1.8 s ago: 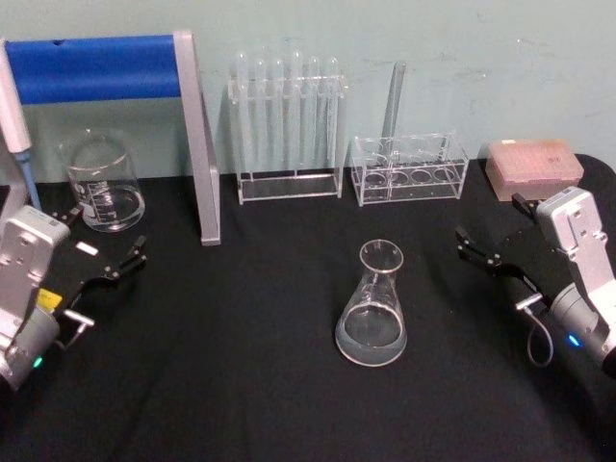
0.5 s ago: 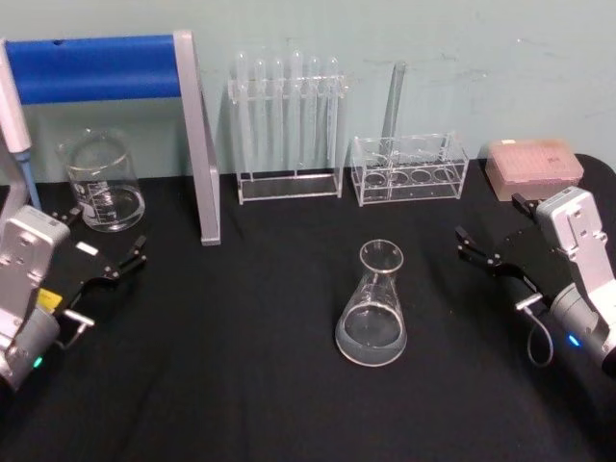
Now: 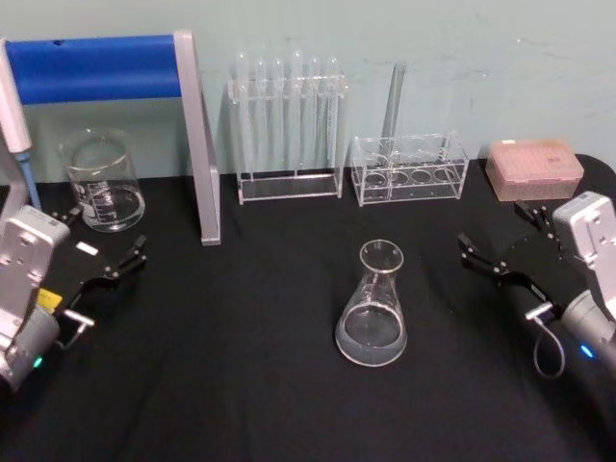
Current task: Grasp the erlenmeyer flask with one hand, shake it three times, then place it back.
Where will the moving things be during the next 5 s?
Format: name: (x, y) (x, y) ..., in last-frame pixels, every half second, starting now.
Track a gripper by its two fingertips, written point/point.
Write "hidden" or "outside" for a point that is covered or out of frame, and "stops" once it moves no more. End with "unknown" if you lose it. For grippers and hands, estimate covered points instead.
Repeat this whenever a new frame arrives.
glass erlenmeyer flask: (372, 307) (372, 307) (372, 307) (372, 307) (372, 307) (372, 307) (374, 306) (380, 293) (387, 273) (388, 262) (381, 258)
robot's right gripper: (466, 238)/(520, 206) (449, 264)/(501, 231) (401, 297)/(447, 256) (370, 296)/(415, 256) (351, 279)/(398, 242) (350, 276)/(396, 241) (355, 271)/(389, 245) (365, 262)/(387, 246) (380, 217)/(404, 202) (387, 204)/(411, 188) (368, 214)/(391, 198)

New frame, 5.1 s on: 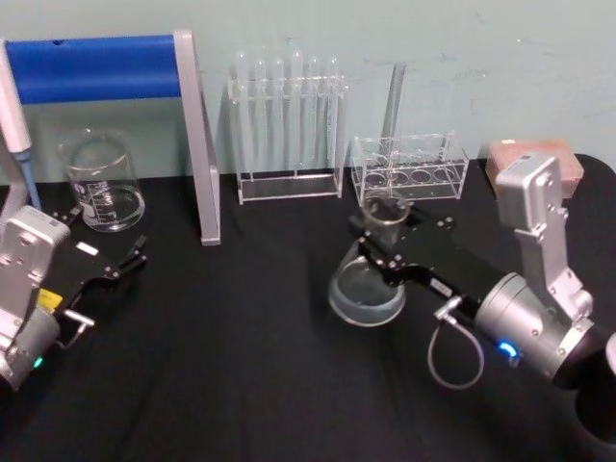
glass erlenmeyer flask: (371, 266) (354, 276) (336, 287) (388, 245) (399, 235) (395, 237) (361, 261) (328, 292) (347, 283) (391, 250) (435, 217)
robot's right gripper: (353, 222)/(376, 205) (300, 264)/(322, 242) (304, 261)/(326, 239) (376, 199)/(400, 184) (430, 167)/(456, 155) (407, 179)/(432, 167) (338, 222)/(362, 204) (301, 260)/(324, 239) (324, 238)/(347, 219) (385, 189)/(410, 176) (440, 163)/(466, 153)

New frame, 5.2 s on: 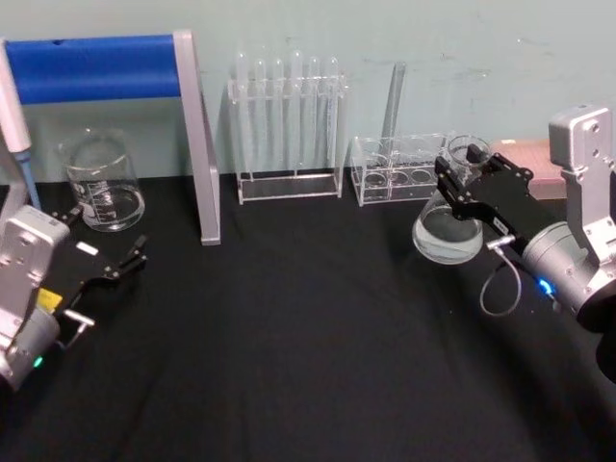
glass erlenmeyer flask: (452, 204) (413, 229) (374, 255) (339, 280) (329, 291) (360, 257) (411, 223) (445, 200) (414, 221) (391, 238) (382, 247)
robot's right gripper: (444, 162)/(470, 152) (407, 178)/(432, 167) (352, 214)/(376, 198) (321, 239)/(344, 220) (305, 256)/(327, 235) (348, 209)/(371, 192) (413, 167)/(439, 155) (446, 153)/(473, 143) (411, 173)/(436, 160) (374, 195)/(398, 180) (369, 203)/(393, 188)

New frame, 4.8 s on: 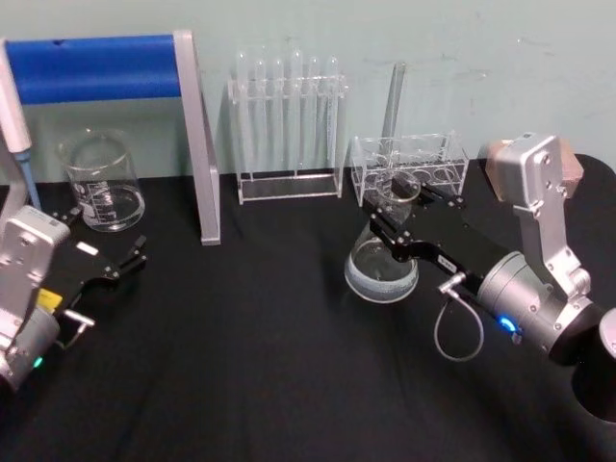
glass erlenmeyer flask: (385, 242) (377, 256) (369, 274) (362, 291) (359, 300) stops
robot's right gripper: (371, 198)/(395, 183) (363, 216)/(386, 201) (356, 234)/(378, 219) (347, 253)/(369, 237) (344, 262)/(366, 246) (344, 263)/(366, 247) (344, 264)/(367, 247) (333, 273)/(378, 240) (332, 274)/(379, 239) (343, 287)/(389, 249) (377, 315)/(420, 273)

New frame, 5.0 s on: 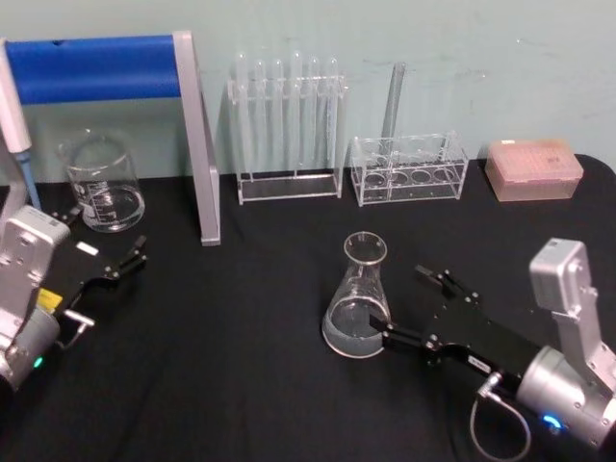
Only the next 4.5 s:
robot's right gripper: (377, 315)/(420, 273) (411, 305)/(457, 267) (442, 237)/(495, 210) (439, 198)/(495, 172) (434, 206)/(489, 176) (429, 221)/(481, 191) stops

